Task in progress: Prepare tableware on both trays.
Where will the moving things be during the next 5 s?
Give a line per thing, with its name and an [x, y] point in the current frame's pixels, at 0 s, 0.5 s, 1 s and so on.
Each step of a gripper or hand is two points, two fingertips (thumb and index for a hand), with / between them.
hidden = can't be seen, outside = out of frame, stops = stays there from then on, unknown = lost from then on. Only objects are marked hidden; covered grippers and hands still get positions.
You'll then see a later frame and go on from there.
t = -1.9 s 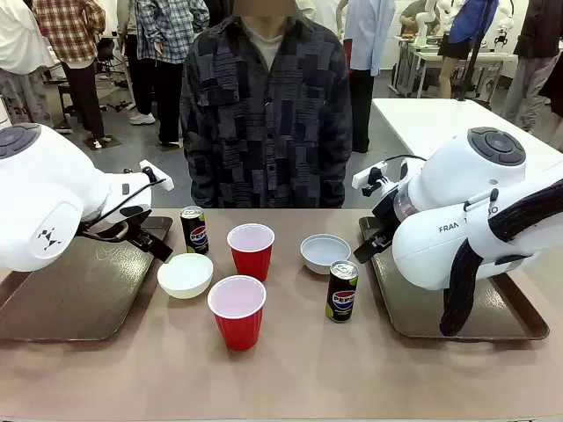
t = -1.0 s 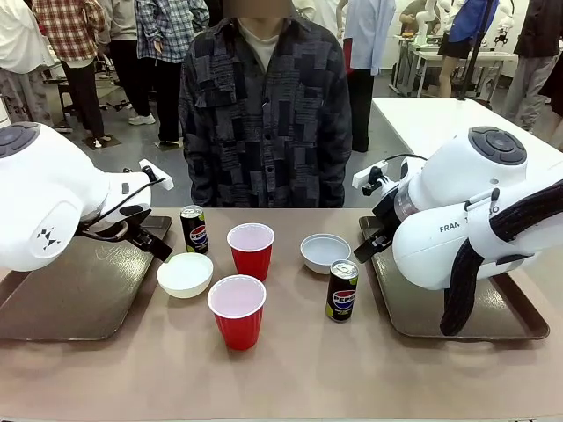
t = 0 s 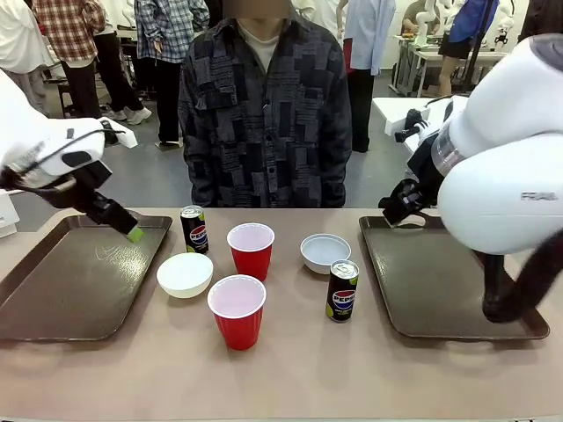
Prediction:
black Pepsi can: [342, 291] [342, 291] [342, 291] [342, 291] [342, 291] [342, 291] [342, 291] [342, 291] [343, 290] [319, 226] [261, 125]
hand on the right: outside outside outside outside outside outside [317, 205]/[321, 210] [331, 253]/[351, 259] [325, 283]/[359, 291] [296, 226]/[332, 235] [245, 127]/[278, 118]
robot's left gripper: [148, 239]/[117, 222] [113, 269]/[82, 246] [115, 268]/[84, 250] [71, 212]/[71, 234] [9, 208]/[8, 240] outside outside outside outside outside [47, 189]/[1, 185]
robot's right gripper: [428, 203]/[390, 222] [461, 266]/[415, 293] [463, 271]/[417, 292] [515, 255]/[489, 236] outside/[558, 247] outside outside stops

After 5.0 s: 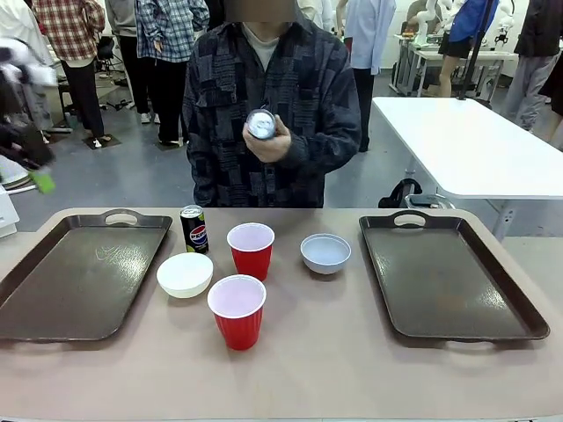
black Pepsi can: [261, 125] [253, 110] [350, 173] [408, 213] [431, 229] stops
white bowl: [185, 275] [185, 275] [185, 275] [185, 275] [185, 275] [185, 275] [182, 272] [176, 265] [170, 257] [142, 236] [101, 239]
hand on the left: outside outside outside outside outside outside outside outside [246, 197]/[237, 215] [262, 236]/[227, 261] [269, 242]/[231, 253]
hand on the right: [245, 127]/[278, 118] [237, 117]/[268, 102] [339, 162]/[351, 167] [398, 211]/[420, 207] [407, 213]/[426, 203] outside outside outside outside outside outside
robot's left gripper: [47, 189]/[1, 185] [131, 241]/[90, 233] [153, 237]/[113, 233] [151, 240]/[112, 235] [175, 260]/[137, 255] [187, 276]/[159, 270] [186, 284]/[174, 282] [183, 279]/[181, 279] [175, 274]/[173, 274] [128, 237]/[126, 237] [87, 241]/[85, 241]

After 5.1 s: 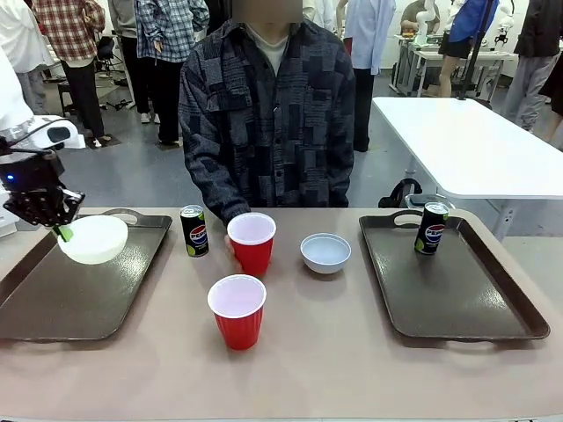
red plastic cup: [252, 244] [191, 167] [89, 199] [89, 223] [89, 238] stops
white bowl: [92, 239] [70, 242] [71, 273] [57, 285] [57, 293] [78, 297] [87, 298] stops
hand on the left: [270, 243]/[232, 251] [220, 167]/[166, 167] [113, 201]/[76, 200] [98, 197]/[78, 202] [90, 195]/[80, 203] outside outside outside outside outside outside
robot's left gripper: [79, 240]/[78, 240] [55, 242]/[53, 242] [56, 274]/[54, 274] [32, 283]/[30, 283] [51, 289]/[49, 289] [79, 301]/[67, 302] [81, 299]/[63, 300] [80, 293]/[51, 295] [65, 277]/[29, 277] [64, 278]/[28, 277] [59, 257]/[31, 264]

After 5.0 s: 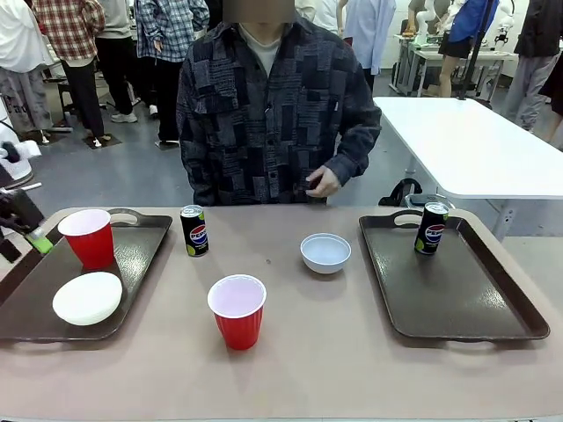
red plastic cup: [238, 311] [238, 311] [238, 311] [237, 310] [254, 270] [347, 222] [396, 237] [411, 249] stops
hand on the right: [307, 179]/[307, 193] [277, 214]/[287, 226] [240, 276]/[270, 317] [227, 290]/[256, 323] [248, 253]/[271, 284] [335, 211]/[366, 227] [374, 229]/[412, 229] [382, 242]/[424, 230] outside outside outside
robot's left gripper: [59, 257]/[31, 264] [14, 228]/[3, 249] outside outside outside stops
robot's right gripper: outside outside/[531, 244] [478, 255]/[432, 234] [447, 239]/[405, 221] [450, 241]/[407, 226] [420, 250]/[376, 244] [491, 257]/[433, 259] [479, 264]/[424, 264] [415, 250]/[369, 243] [392, 250]/[350, 244] [393, 250]/[350, 243]

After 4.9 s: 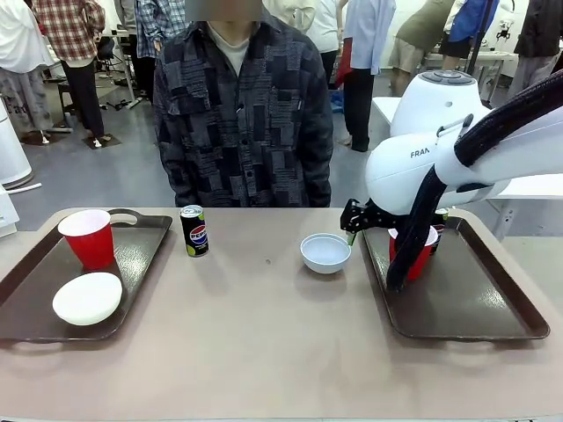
black Pepsi can: [194, 231] [194, 231] [194, 231] [194, 231] [194, 231] [194, 231] [220, 181] [250, 104] [259, 78] [219, 119] [176, 166]
light blue bowl: [325, 253] [325, 253] [325, 253] [325, 253] [321, 253] [317, 251] [329, 266] [326, 263] [328, 263] [328, 264] [323, 265]
hand on the left: outside outside outside outside [210, 202]/[181, 219] [211, 228]/[183, 238] [238, 176]/[215, 194] [270, 104]/[239, 106] [280, 80]/[246, 75] [237, 115]/[214, 124] [192, 160]/[173, 173]
robot's right gripper: [394, 250]/[351, 243] [376, 250]/[334, 244] [369, 250]/[329, 243] [350, 255]/[327, 252] [345, 255]/[326, 253] [339, 254]/[335, 253] [348, 256]/[341, 256] [375, 269]/[367, 269] [378, 269]/[371, 268] [367, 259]/[360, 258] [359, 262]/[347, 261]

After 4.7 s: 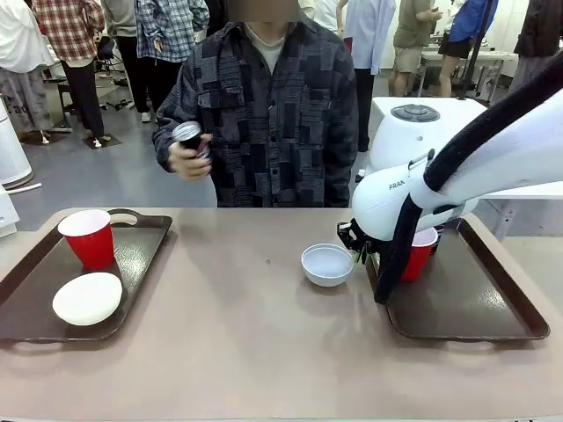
black Pepsi can: [193, 144] [165, 180] [137, 215] [131, 222] stops
light blue bowl: [327, 265] [320, 265] [313, 265] [311, 265] [313, 264] [318, 264] [326, 256] [383, 268] [422, 264] [426, 268] [437, 285]
hand on the left: [210, 136]/[194, 154] [181, 176]/[159, 185] [151, 216]/[124, 217] [135, 193]/[119, 193] outside outside outside outside outside outside outside
robot's right gripper: [363, 261]/[357, 260] [360, 260]/[340, 257] [364, 247]/[336, 242] [352, 263]/[330, 260] [344, 268]/[341, 267] [342, 266]/[340, 266] [344, 253]/[343, 253] [409, 271]/[407, 271] [458, 268]/[456, 268] [454, 266]/[451, 265] [467, 284]/[465, 285]

